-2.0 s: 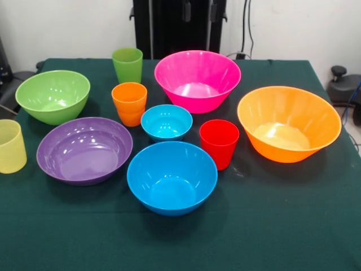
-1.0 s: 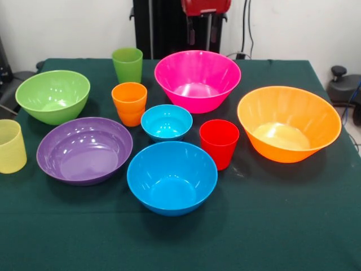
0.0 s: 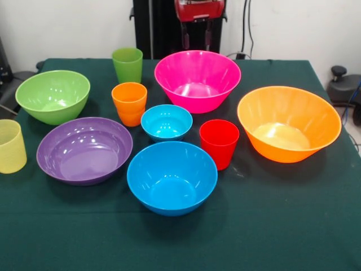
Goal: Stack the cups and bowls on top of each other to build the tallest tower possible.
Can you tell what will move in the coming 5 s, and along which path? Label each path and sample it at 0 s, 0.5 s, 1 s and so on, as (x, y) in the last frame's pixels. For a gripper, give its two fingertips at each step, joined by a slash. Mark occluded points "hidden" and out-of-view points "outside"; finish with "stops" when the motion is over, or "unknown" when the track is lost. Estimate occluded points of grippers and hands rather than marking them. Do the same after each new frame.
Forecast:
small light blue bowl: (166, 124) (166, 124) (166, 124) (166, 124) (166, 124) (166, 124) (166, 124) (166, 124) (167, 124) (167, 122) (161, 117)
red gripper with black fingers: (186, 49)/(208, 45) (181, 55)/(204, 51) (180, 67)/(204, 62) (180, 85)/(204, 77) (178, 99)/(203, 91) (173, 113)/(197, 104) (170, 119)/(193, 109) (170, 120)/(193, 110) (168, 119)/(190, 108) (159, 116)/(179, 106) (149, 109)/(170, 100)

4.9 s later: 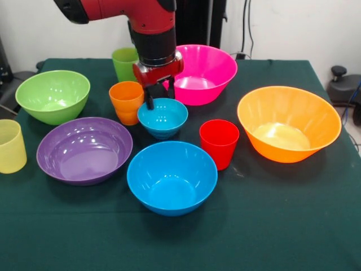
small light blue bowl: (162, 118) (154, 113) (153, 109) (147, 111) (148, 116) (145, 117) (139, 115) (137, 108) (143, 95) (154, 79) (169, 65)
orange cup: (127, 102) (118, 99) (115, 97) (110, 93) (112, 94) stops
shallow purple bowl: (85, 151) (85, 151) (85, 151) (85, 151) (85, 151) (85, 151) (83, 152) (77, 156) stops
red gripper with black fingers: (151, 110)/(171, 100) (143, 107)/(164, 98) (145, 106)/(166, 96) (156, 109)/(168, 97) (162, 111)/(170, 102) (160, 108)/(166, 101) (153, 103)/(159, 96) (152, 96)/(157, 89) (158, 83)/(163, 76) (167, 66)/(172, 60) (180, 52)/(184, 46)

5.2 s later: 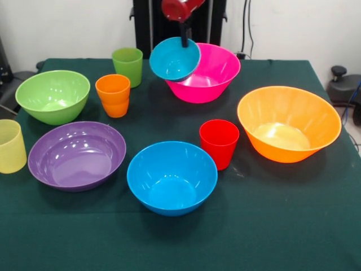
small light blue bowl: (175, 59) (196, 50) (197, 45) (191, 54) (191, 58) (188, 56) (193, 63) (196, 71) stops
red gripper with black fingers: (185, 47)/(189, 41) (202, 37)/(202, 32) (202, 32)/(203, 26) (197, 41)/(198, 36) (196, 46)/(198, 40) (195, 45)/(198, 38) (196, 46)/(202, 39) (195, 48)/(204, 40) (184, 49)/(196, 41) (165, 49)/(183, 43) (159, 54)/(177, 46)

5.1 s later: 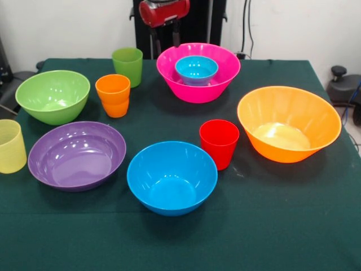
red gripper with black fingers: (158, 55)/(177, 47) (155, 61)/(175, 54) (145, 67)/(165, 59) (139, 78)/(158, 70) (140, 98)/(160, 88) (132, 115)/(153, 103) (127, 126)/(149, 114) (123, 135)/(144, 122) (113, 143)/(133, 130) (96, 148)/(117, 137) (84, 156)/(107, 144)

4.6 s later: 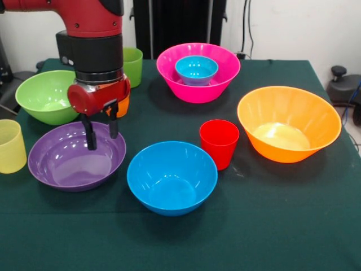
red gripper with black fingers: (92, 150)/(114, 138) (82, 158)/(105, 146) (83, 157)/(105, 145) (78, 152)/(102, 140) (69, 138)/(93, 126) (66, 128)/(88, 116) (76, 129)/(97, 115) (91, 132)/(110, 118) (102, 135)/(119, 120) (105, 136)/(122, 121) (106, 136)/(123, 121)

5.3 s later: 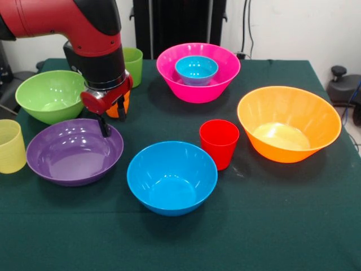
shallow purple bowl: (74, 152) (78, 146) (92, 131) (96, 125) (93, 126) (76, 133) (68, 145) (65, 147) (65, 147) stops
red gripper with black fingers: (107, 137)/(123, 121) (109, 140)/(125, 125) (116, 146)/(131, 132) (117, 149)/(133, 134) (116, 149)/(132, 134) (108, 147)/(125, 131) (96, 143)/(113, 128) (90, 141)/(109, 126) (89, 139)/(106, 124) (85, 143)/(103, 128) (85, 150)/(102, 134)

